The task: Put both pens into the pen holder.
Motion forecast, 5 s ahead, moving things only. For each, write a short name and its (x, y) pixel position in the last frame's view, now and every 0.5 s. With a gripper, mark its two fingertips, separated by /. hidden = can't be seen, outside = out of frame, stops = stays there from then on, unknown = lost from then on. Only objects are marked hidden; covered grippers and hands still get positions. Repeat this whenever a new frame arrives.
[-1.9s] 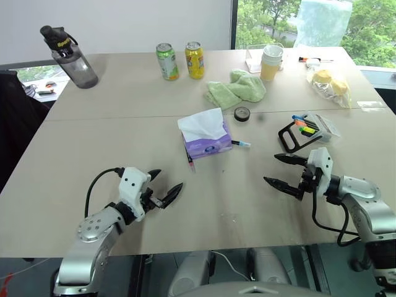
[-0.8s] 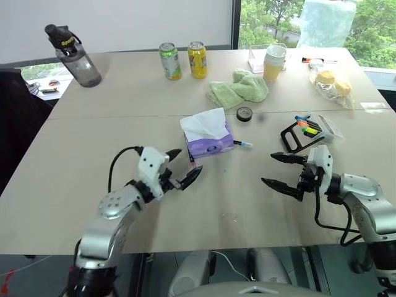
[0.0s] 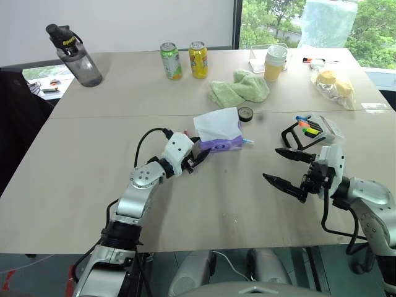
purple tissue pack: (219, 131) (222, 126) (185, 103) (166, 95) (163, 95) (157, 96) (151, 97) (147, 98) stops
blue-capped pen: (231, 136) (230, 137) (230, 137) (228, 137) (226, 137) (221, 137) (216, 137) (212, 140) (211, 143) (210, 103) (248, 83)
pink-capped pen: (191, 152) (191, 152) (191, 152) (188, 152) (186, 152) (182, 154) (178, 155) stops
clear pen holder with black handle: (314, 132) (314, 132) (314, 132) (311, 130) (309, 129) (304, 127) (300, 126) stops
left gripper: (200, 137)/(211, 148) (204, 135)/(209, 138) (167, 114)/(171, 113) (163, 128)/(173, 134) (159, 148)/(173, 160) (146, 153)/(160, 168) (143, 152)/(158, 168) (145, 151)/(159, 167) (146, 150)/(160, 166) (149, 137)/(163, 151) (157, 127)/(171, 142)
right gripper: (275, 149)/(262, 174) (277, 148)/(264, 173) (277, 149)/(264, 173) (275, 150)/(263, 173) (258, 137)/(245, 159) (232, 130)/(220, 147) (226, 131)/(219, 148) (223, 138)/(219, 149) (222, 141)/(220, 148) (223, 109)/(221, 114) (251, 94)/(250, 99)

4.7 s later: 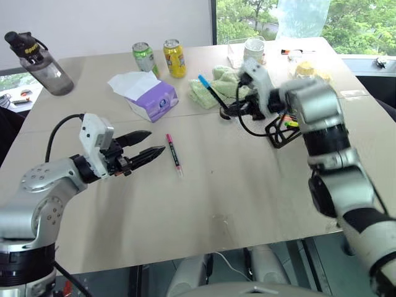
blue-capped pen: (216, 97) (270, 73) (317, 47) (299, 81) (281, 115) (268, 138) (274, 120) (277, 113) (276, 115) (273, 116) (272, 117)
left gripper: (152, 132)/(166, 147) (161, 124)/(174, 139) (169, 114)/(183, 130) (171, 116)/(184, 131) (174, 117)/(186, 133) (176, 118)/(187, 134) (176, 118)/(188, 134) (179, 118)/(189, 135) (181, 121)/(189, 138) stops
right gripper: (226, 108)/(224, 112) (267, 85)/(267, 90) (303, 60)/(304, 67) (288, 92)/(288, 98) (273, 125)/(272, 129) (262, 145)/(260, 149) (266, 123)/(264, 130) (269, 113)/(266, 121) (268, 114)/(265, 122) (264, 115)/(262, 123) (263, 115)/(261, 123)

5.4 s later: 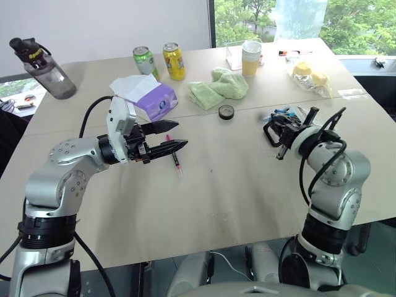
purple tissue pack: (147, 100) (146, 100) (148, 99) (154, 97) (163, 95) (165, 95) (163, 95) (161, 95) stops
blue-capped pen: (277, 116) (293, 115) hidden (299, 118) (307, 120) (308, 121) hidden hidden hidden hidden (304, 119)
pink-capped pen: (174, 156) (174, 156) (176, 156) (180, 154) (186, 152) (184, 152) (199, 138) (214, 124) (227, 115) (247, 105) (268, 95)
clear pen holder with black handle: (296, 125) (295, 125) (297, 125) (301, 127) (309, 129) (310, 129) (309, 129) (308, 129) stops
left gripper: (179, 124)/(188, 141) (180, 123)/(189, 140) (179, 123)/(188, 140) (162, 129)/(176, 140) (166, 137)/(184, 141) (178, 146)/(189, 147) (197, 131)/(205, 132) (215, 115)/(221, 117) (233, 104)/(237, 106) (224, 113)/(233, 125) (215, 122)/(228, 143)
right gripper: (272, 114)/(269, 122) (287, 106)/(277, 126) (265, 110)/(268, 133) (279, 146)/(265, 166) (286, 149)/(277, 174) (290, 151)/(279, 176) (271, 124)/(265, 142) (253, 97)/(252, 108) (235, 75)/(239, 84) (248, 75)/(248, 82) (261, 75)/(256, 80)

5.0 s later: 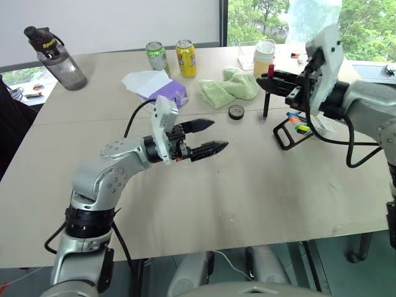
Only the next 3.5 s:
blue-capped pen: (304, 119) hidden hidden hidden hidden hidden (313, 114) (315, 115)
pink-capped pen: (268, 95) (283, 106) (293, 110) (299, 110) (306, 111) (309, 113) hidden (320, 119)
clear pen holder with black handle: (306, 128) (308, 128) (316, 127) (315, 124) stops
left gripper: (215, 122)/(228, 143) (215, 128)/(227, 152) (215, 127)/(226, 152) (214, 126)/(226, 151) (214, 124)/(226, 149) (216, 114)/(229, 141) (211, 117)/(225, 142) (191, 130)/(209, 150)
right gripper: (261, 75)/(256, 80) (267, 100)/(264, 108) (275, 101)/(272, 110) (282, 101)/(280, 109) (290, 101)/(288, 109) (294, 102)/(291, 112) (292, 104)/(286, 121) (267, 146)/(262, 161)

